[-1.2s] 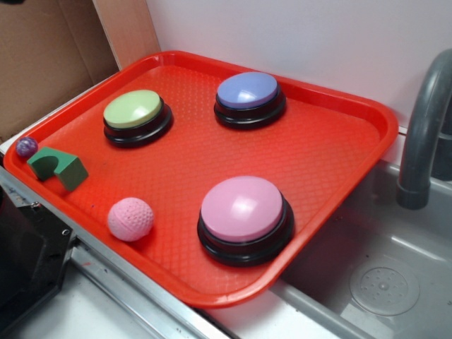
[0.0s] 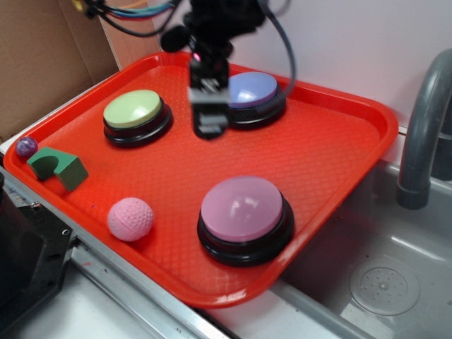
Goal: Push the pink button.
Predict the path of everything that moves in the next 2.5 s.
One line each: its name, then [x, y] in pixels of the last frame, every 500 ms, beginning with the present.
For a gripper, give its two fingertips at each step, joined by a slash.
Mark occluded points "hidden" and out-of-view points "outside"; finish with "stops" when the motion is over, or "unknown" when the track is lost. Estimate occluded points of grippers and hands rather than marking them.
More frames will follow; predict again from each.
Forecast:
robot's right gripper: [212, 89]/[216, 131] [235, 139]/[241, 194] [231, 178]/[242, 228] [233, 184]/[245, 234] [232, 183]/[245, 233] [203, 118]/[213, 164]

